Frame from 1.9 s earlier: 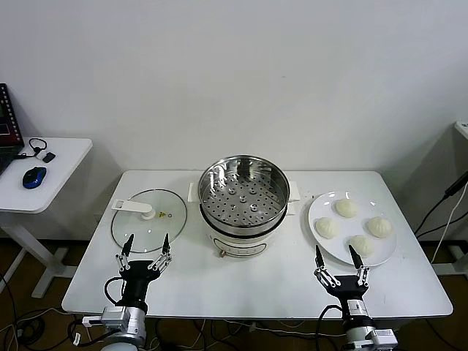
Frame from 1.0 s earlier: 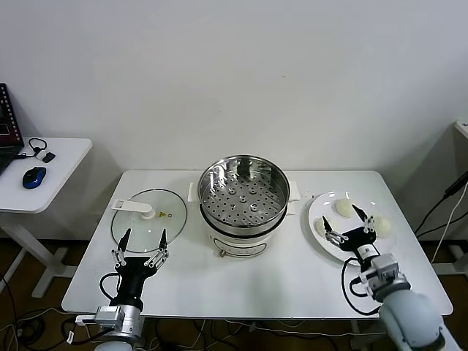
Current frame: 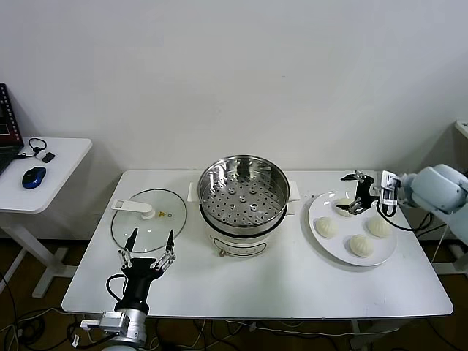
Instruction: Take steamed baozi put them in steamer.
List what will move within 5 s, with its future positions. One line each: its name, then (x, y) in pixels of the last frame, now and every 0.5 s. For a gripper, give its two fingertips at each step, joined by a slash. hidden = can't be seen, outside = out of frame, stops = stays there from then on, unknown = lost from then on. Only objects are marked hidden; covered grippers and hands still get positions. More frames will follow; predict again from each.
white baozi: (347, 208) (347, 208) (347, 208) (347, 208) (347, 208) (347, 208) (346, 208) (345, 207) (344, 206) (333, 171) (302, 155)
robot's left gripper: (137, 225)/(172, 227) (133, 225)/(168, 226) (129, 225)/(163, 226) (128, 226)/(162, 226) (128, 226)/(161, 227) (128, 227)/(161, 229) (127, 226)/(160, 227) (126, 225)/(159, 226) (126, 224)/(159, 225) stops
robot's right gripper: (341, 183)/(340, 210) (351, 183)/(359, 208) (351, 181)/(360, 203) (348, 191)/(357, 213) (349, 195)/(357, 217) (350, 196)/(356, 217) (346, 198)/(352, 219) (346, 199)/(351, 218) (345, 198)/(349, 213) (334, 158)/(341, 175) (286, 141)/(301, 158)

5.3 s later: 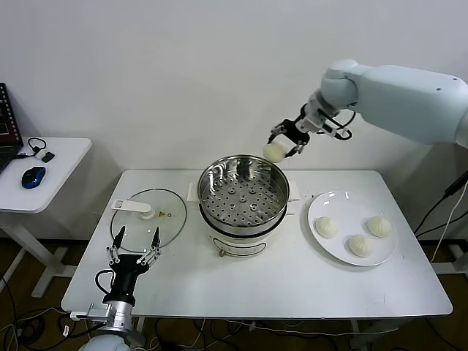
white baozi: (275, 152) (241, 162) (242, 176) (244, 180) (242, 181) (242, 179) stops
robot's right gripper: (257, 145)/(275, 157) (231, 160)/(251, 167) (235, 174)/(255, 179) (235, 177)/(254, 183) (235, 174)/(254, 180) (232, 170)/(254, 177) (231, 164)/(255, 172) (233, 173)/(259, 188) (272, 165)/(291, 189) (317, 183)/(328, 207) (330, 196)/(339, 219)

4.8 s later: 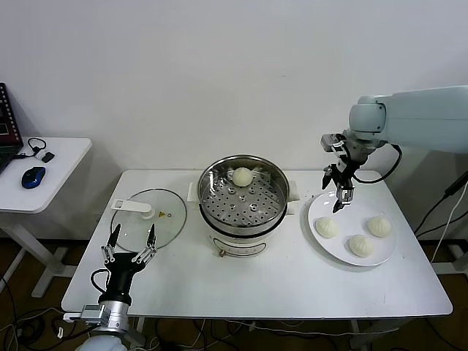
white baozi: (327, 227) (327, 227) (327, 227) (327, 227) (326, 227) (325, 227) (324, 223) (316, 193) (277, 170) (236, 182) (223, 195)
robot's right gripper: (327, 192)/(336, 215) (331, 200)/(338, 222) (329, 210)/(336, 232) (327, 216)/(334, 238) (325, 218)/(332, 240) (323, 218)/(329, 238) (322, 213)/(328, 231) (310, 182)/(317, 200) (270, 160)/(275, 180) (235, 178)/(239, 197) (223, 187)/(226, 205)

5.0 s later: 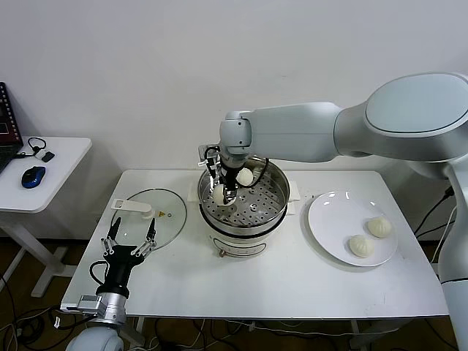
robot's left gripper: (121, 215)/(154, 216) (119, 215)/(153, 216) (118, 214)/(152, 215) (118, 213)/(152, 214) (116, 217)/(151, 217) (118, 220)/(153, 220) stops
robot's right gripper: (223, 187)/(226, 205) (217, 188)/(220, 205) (222, 180)/(226, 204) (242, 170)/(248, 194) (300, 173)/(309, 197) (342, 197)/(354, 221) (357, 216)/(370, 242) (364, 231)/(376, 257) (357, 234)/(368, 259) stops

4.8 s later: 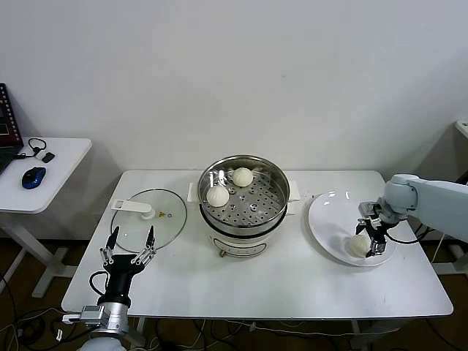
white baozi: (361, 246) (361, 244) (362, 235) (341, 206) (300, 190) (266, 195) (250, 207) (242, 214) stops
robot's right gripper: (358, 235)/(367, 258) (358, 235)/(367, 257) (358, 226)/(367, 246) (336, 195)/(350, 216) (289, 181)/(310, 199) (247, 187)/(271, 197) (239, 207)/(262, 215) (231, 214)/(254, 220) (227, 210)/(255, 218) (255, 186)/(284, 197) (317, 174)/(340, 195)

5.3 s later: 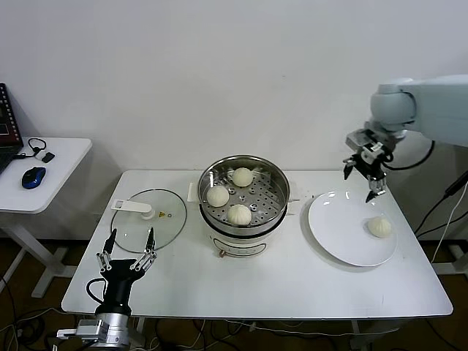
white baozi: (380, 227) (380, 227) (380, 227) (379, 227) (379, 226) (379, 226) (375, 214) (370, 199) (357, 184) (314, 173) (284, 176)
robot's left gripper: (115, 225)/(152, 224) (115, 232)/(151, 231) (116, 234)/(153, 234) (113, 236)/(149, 235) (114, 237)/(149, 236) (114, 237)/(150, 236) (114, 237)/(150, 236) (115, 235)/(150, 234) (118, 229)/(153, 228) (116, 224)/(152, 223) (111, 224)/(147, 223)
robot's right gripper: (349, 181)/(369, 205) (376, 202)/(393, 227) (384, 207)/(398, 232) (380, 210)/(391, 234) (377, 213)/(387, 236) (376, 216)/(385, 239) (378, 219)/(385, 237) (379, 211)/(387, 229) (356, 173)/(365, 192) (313, 163)/(320, 185) (280, 171)/(284, 191)

